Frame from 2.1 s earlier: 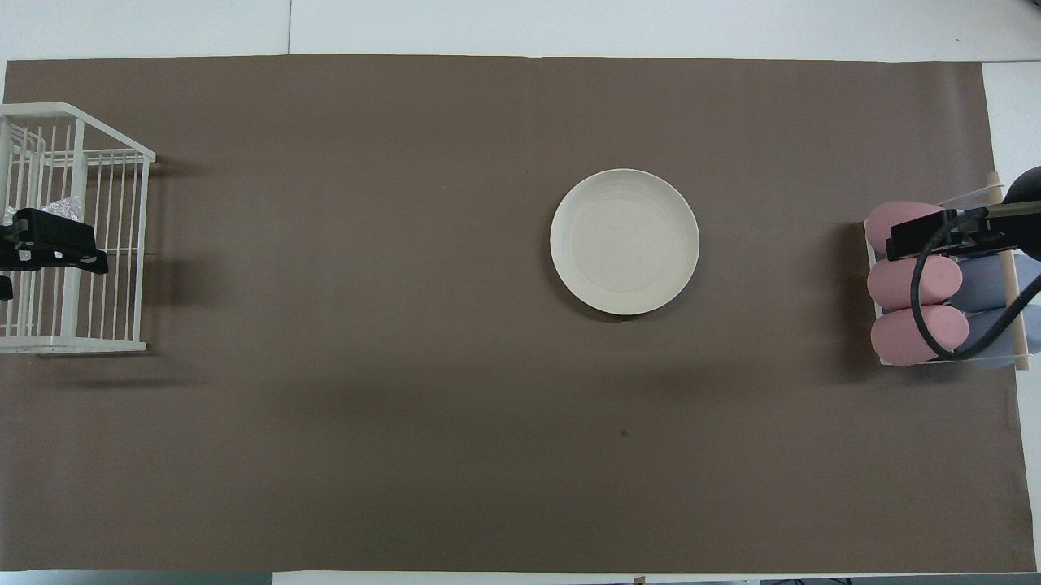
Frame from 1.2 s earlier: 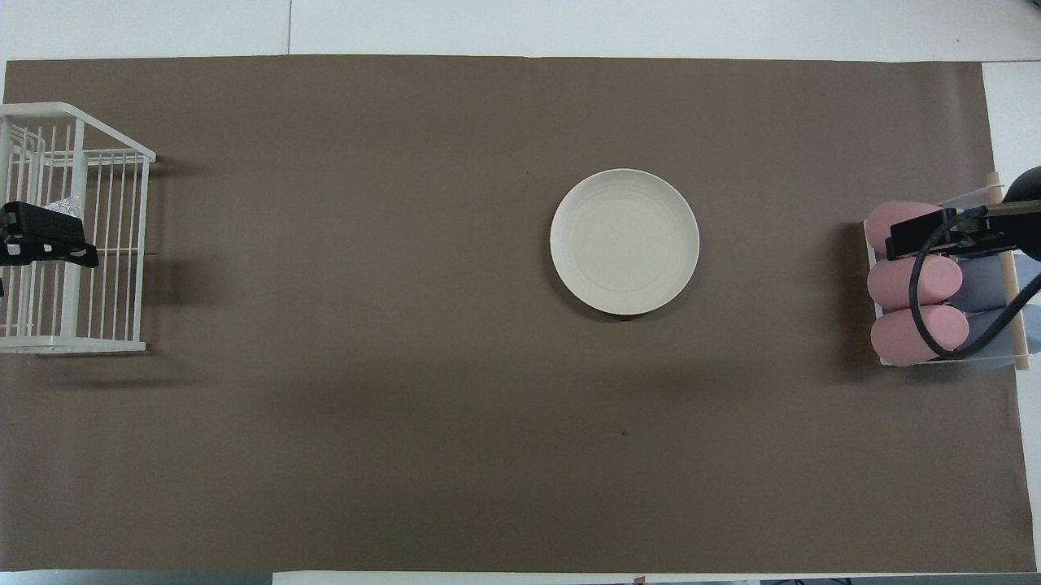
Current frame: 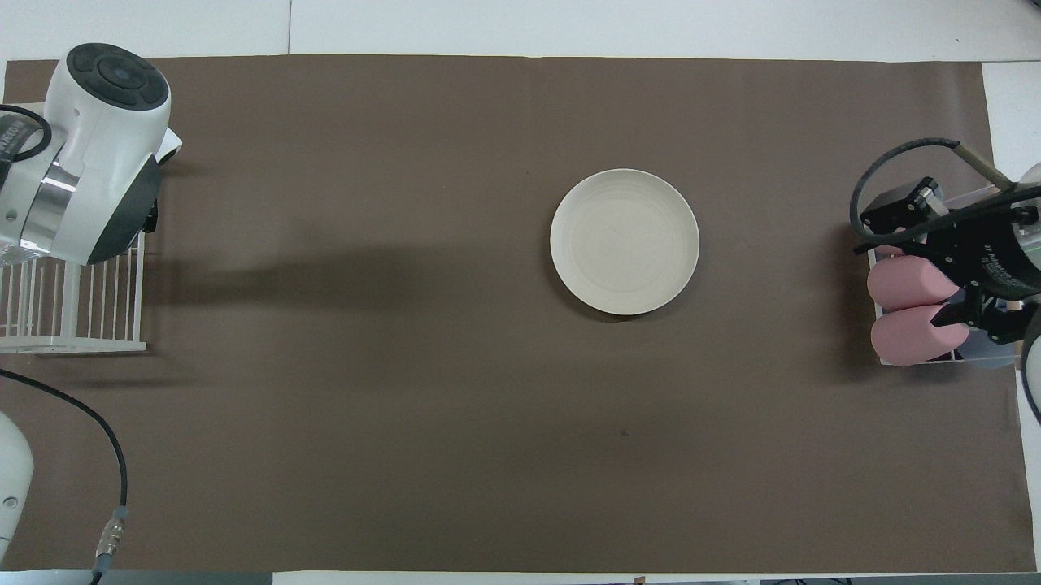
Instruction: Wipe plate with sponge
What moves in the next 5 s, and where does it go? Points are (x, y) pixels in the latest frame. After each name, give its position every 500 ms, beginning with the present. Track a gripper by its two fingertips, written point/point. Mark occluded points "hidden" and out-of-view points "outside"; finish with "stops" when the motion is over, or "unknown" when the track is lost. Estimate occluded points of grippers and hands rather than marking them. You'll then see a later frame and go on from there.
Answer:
silver mesh sponge: (32, 232) (29, 236) (24, 234) (25, 244) (63, 267) (77, 264) (181, 284) (319, 360) (376, 386) (431, 405) (436, 406)
robot's left gripper: (114, 235)/(25, 231) (96, 222)/(21, 214) (60, 221)/(57, 221) (50, 222)/(47, 221) (62, 230)/(59, 230) (27, 231)/(26, 233) (133, 261)/(133, 263) (271, 346)/(271, 347) (351, 373)/(352, 374) (391, 393)/(392, 394) (392, 394)/(393, 395)
robot's right gripper: (936, 313)/(862, 247) (916, 368)/(849, 290) (883, 354)/(822, 274) (859, 313)/(811, 230) (819, 331)/(771, 250) (827, 356)/(776, 276) (776, 362)/(742, 274) (652, 366)/(640, 271) (537, 404)/(535, 309) (477, 438)/(478, 348) (461, 448)/(460, 359)

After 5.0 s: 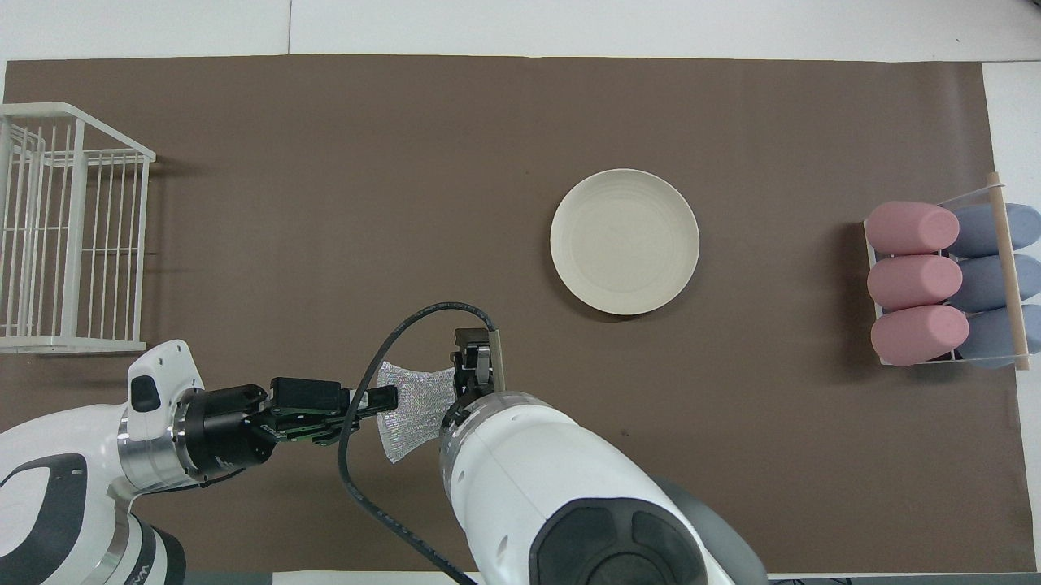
silver mesh sponge: (436, 406) (438, 406) (438, 408) (481, 376) (571, 308) (593, 293) (636, 278) (633, 272) (611, 273) (632, 265) (587, 280)
robot's left gripper: (392, 394)/(393, 395) (392, 394)/(393, 395) (394, 396)/(395, 396) (383, 395)/(390, 420) (342, 379)/(333, 411) (284, 362)/(250, 387) (236, 356)/(184, 374) (201, 351)/(149, 374) (191, 337)/(138, 360) stops
robot's right gripper: (460, 448)/(459, 359) (445, 432)/(444, 387) (444, 410)/(443, 400) (462, 391)/(460, 383) (582, 293)/(579, 287) (603, 277)/(600, 273) (653, 259)/(650, 255) (639, 258)/(636, 254) (618, 258)/(616, 254) (651, 246)/(647, 242) (596, 269)/(593, 265)

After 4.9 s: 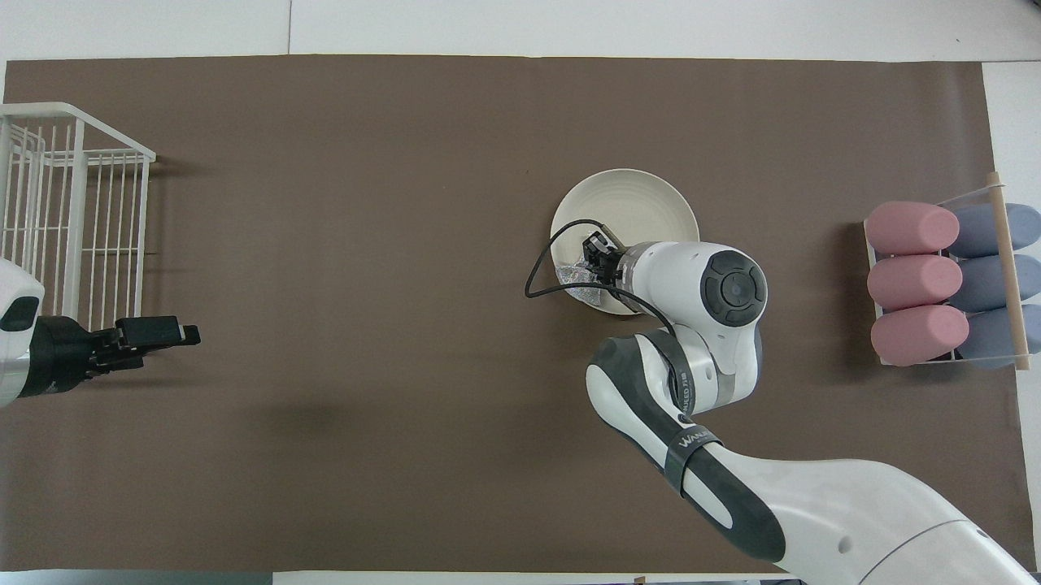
silver mesh sponge: (587, 280) (583, 287) (558, 319) (502, 343) (480, 335) (480, 331) (479, 328) (477, 325) (435, 326) (350, 355) (258, 385)
robot's left gripper: (192, 334)/(139, 357) (194, 334)/(141, 357) (228, 320)/(187, 349) (276, 288)/(265, 329) (369, 296)/(361, 334) (441, 332)/(430, 356) (453, 335)/(452, 337) (457, 333)/(457, 335) (420, 309)/(420, 311) (357, 346)/(357, 348) (217, 382)/(217, 383)
robot's right gripper: (593, 271)/(590, 267) (593, 266)/(590, 261) (615, 292)/(611, 284) (507, 354)/(504, 346) (487, 342)/(485, 334) (488, 338)/(486, 330) (489, 336)/(487, 329) (547, 334)/(526, 279) (736, 310)/(657, 260) (896, 277)/(798, 271) (939, 278)/(843, 291)

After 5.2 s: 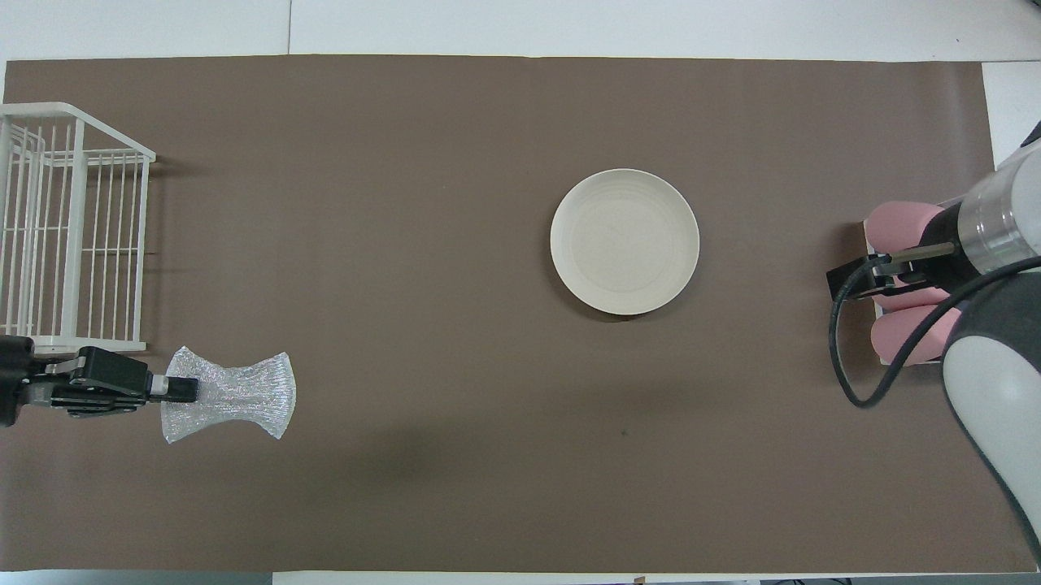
silver mesh sponge: (229, 395) (140, 377) (83, 357) hidden hidden hidden hidden hidden hidden hidden (32, 263)
robot's left gripper: (195, 389)/(194, 390) (115, 376)/(113, 376) (6, 331)/(2, 331) outside outside (37, 246)/(33, 245) (54, 263)/(50, 263) (86, 260)/(16, 257) (95, 245)/(5, 247) (76, 221)/outside (25, 263)/outside
robot's right gripper: (932, 276)/(840, 291) (966, 283)/(874, 291) (1020, 268)/(929, 268) (1000, 261)/(911, 262) stops

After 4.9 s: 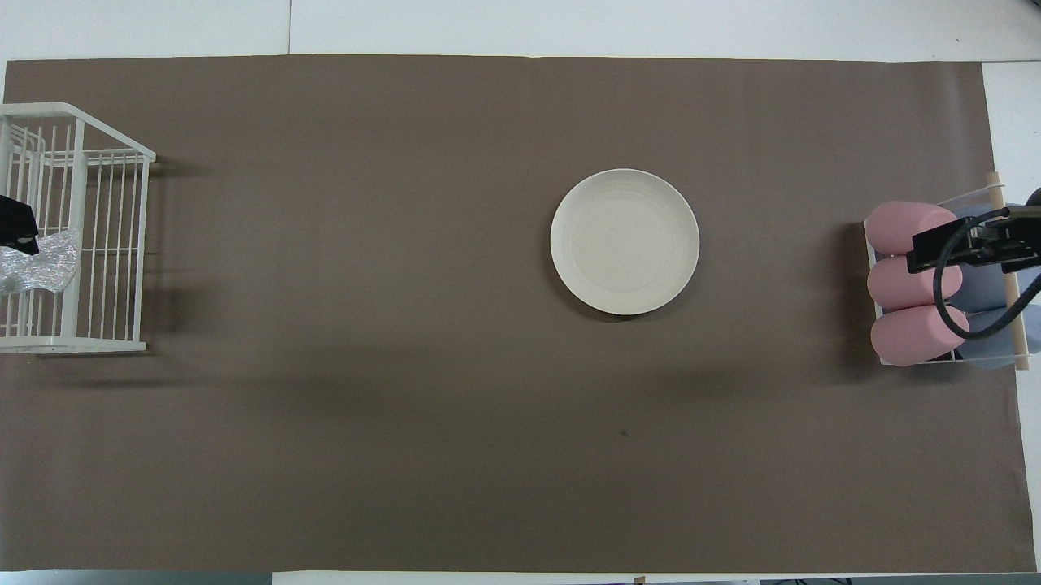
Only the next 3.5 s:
robot's left gripper: (23, 248)/outside (81, 318)/outside (86, 281)/outside (100, 277)/(12, 301) (93, 278)/(3, 302) stops

